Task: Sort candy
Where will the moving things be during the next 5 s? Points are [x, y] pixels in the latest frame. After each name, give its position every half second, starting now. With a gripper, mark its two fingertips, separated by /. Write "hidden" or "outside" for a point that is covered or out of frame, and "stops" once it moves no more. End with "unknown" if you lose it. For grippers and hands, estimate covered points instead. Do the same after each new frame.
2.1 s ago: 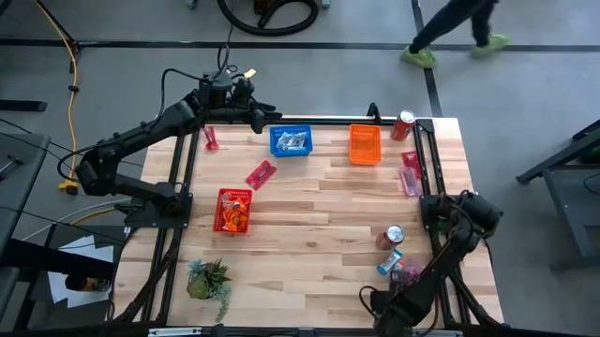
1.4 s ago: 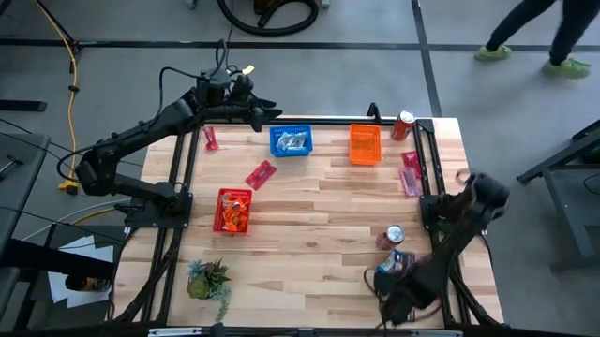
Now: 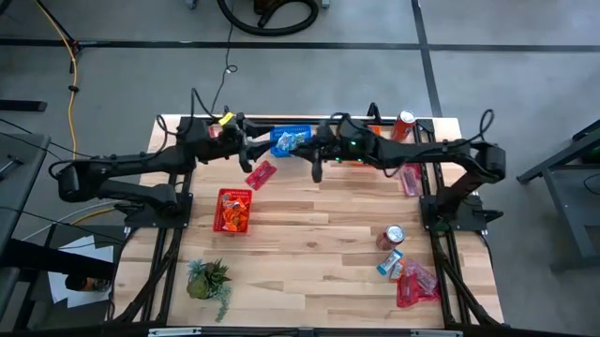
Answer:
blue and white wrapped candy: [289, 142] [284, 142] [285, 142] [280, 134] [262, 114] [282, 129] [298, 142] stops
robot's left gripper: [275, 129]/[277, 141] [285, 141]/[286, 155] [285, 147]/[285, 150] [259, 135]/[259, 135] [262, 114]/[262, 114] [300, 118]/[300, 118] [302, 140]/[302, 140] [297, 135]/[304, 140] [277, 114]/[283, 120] [261, 109]/[268, 114] [259, 105]/[266, 110]
robot's right gripper: [290, 149]/[290, 149] [282, 148]/[282, 148] [282, 151]/[282, 149] [317, 131]/[325, 119] [338, 125]/[348, 112] [338, 125]/[348, 112] [338, 125]/[349, 113] [339, 126]/[349, 114] [340, 187]/[343, 176] [382, 265]/[396, 260] [374, 270]/[390, 272]

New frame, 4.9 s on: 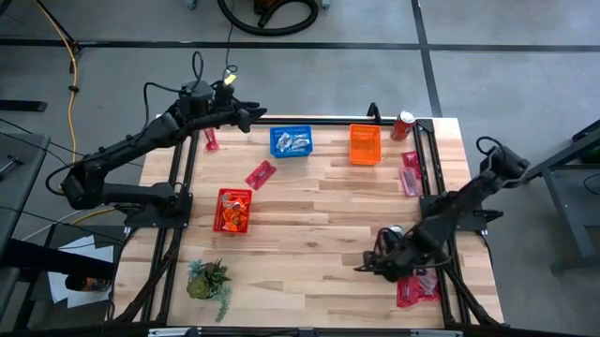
blue and white wrapped candy: hidden hidden hidden hidden hidden hidden hidden hidden hidden [362, 241] [339, 195]
dark red soda can: [390, 237] [393, 232] [392, 230] [392, 228] [392, 225] [393, 222] [394, 219] stops
robot's right gripper: [375, 273]/[390, 275] [381, 263]/[396, 264] [376, 258]/[392, 259] [381, 268]/[396, 268] [378, 267]/[394, 267] [382, 267]/[397, 266] [381, 266]/[397, 267] [375, 269]/[390, 269] [383, 269]/[386, 269] [372, 270]/[372, 270] [334, 211]/[334, 211]

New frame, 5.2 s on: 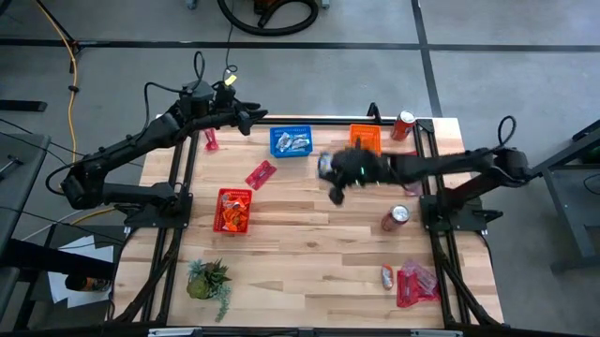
blue and white wrapped candy: [324, 165] [316, 150] [311, 140] [311, 140] [310, 144] [308, 150] [300, 145] [283, 129] [283, 136] [285, 143] [284, 142]
robot's left gripper: [260, 107]/[267, 112] [278, 114]/[281, 122] [291, 123]/[294, 130] [292, 123]/[295, 130] [297, 133]/[299, 145] [307, 149]/[308, 161] [310, 151]/[310, 152] [278, 120]/[278, 120] [291, 128]/[291, 128] [280, 134]/[282, 136] [275, 119]/[284, 125]
robot's right gripper: [319, 177]/[319, 177] [309, 151]/[309, 151] [309, 152]/[309, 151] [309, 152]/[309, 152] [309, 152]/[309, 152] [304, 165]/[304, 165] [304, 166]/[304, 165] [323, 153]/[328, 142] stops

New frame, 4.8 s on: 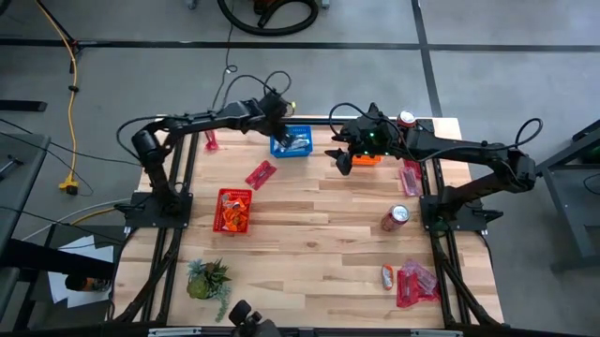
pink candy packet: [261, 174] [261, 174] [261, 174] [262, 173] [269, 163] [284, 141] [295, 149] [303, 150] [317, 146] [336, 148] [355, 149]
robot's left gripper: [278, 129]/[285, 133] [248, 120]/[259, 125] [254, 162]/[264, 168] [256, 173]/[265, 180] [270, 164]/[271, 164] [281, 144]/[281, 144] [290, 155]/[290, 155] [293, 159]/[293, 159] [257, 135]/[260, 143] [250, 133]/[256, 139] [249, 131]/[256, 136]
robot's right gripper: [325, 152]/[332, 139] [324, 151]/[331, 139] [324, 151]/[331, 140] [324, 151]/[331, 140] [324, 151]/[331, 141] [303, 138]/[309, 137] [295, 154]/[303, 153] [300, 154]/[301, 153] [331, 138]/[331, 138] [368, 134]/[368, 134] [363, 142]/[363, 141]

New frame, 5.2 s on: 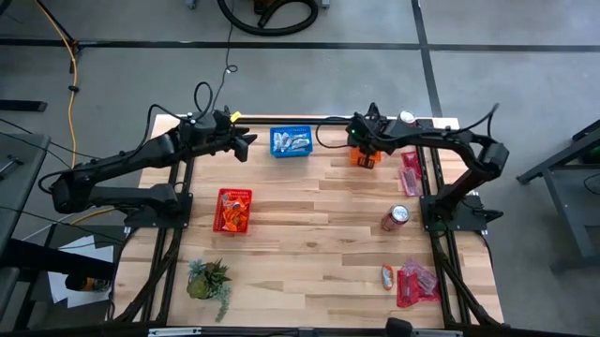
robot's left gripper: [249, 131]/[256, 136] [235, 117]/[243, 120] [217, 127]/[227, 130] [214, 134]/[224, 136] [214, 134]/[224, 136] [213, 134]/[223, 136] [210, 136]/[220, 137] [210, 136]/[220, 137] [207, 141]/[217, 142] [208, 135]/[217, 133] [207, 141]/[213, 138]
robot's right gripper: [365, 144]/[366, 139] [357, 138]/[366, 126] [352, 128]/[363, 118] [350, 130]/[360, 119] stops

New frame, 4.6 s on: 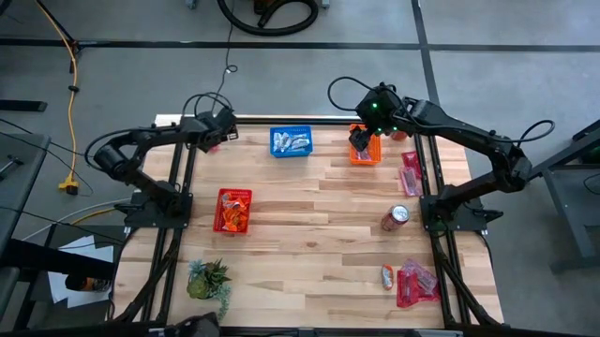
pink candy packet: [213, 142] hidden hidden [268, 135] [273, 138] [279, 141] [280, 137] [284, 134] [296, 140] [313, 136] [331, 133]
robot's left gripper: [208, 136]/[217, 134] [209, 142]/[215, 139] [220, 150]/[220, 150] [253, 143]/[253, 143] [266, 150]/[266, 150] [271, 151]/[271, 151] [271, 148]/[271, 148] [275, 138]/[275, 138] [287, 145]/[287, 145] [288, 144]/[288, 145] [268, 129]/[273, 139]
robot's right gripper: [351, 133]/[361, 122] [351, 133]/[361, 122] [351, 133]/[361, 122] [338, 128]/[347, 116] [335, 126]/[343, 114] [334, 126]/[343, 114] [330, 129]/[337, 120] [298, 145]/[304, 140] [296, 144]/[303, 136] [304, 140]/[305, 140] [338, 134]/[338, 133]

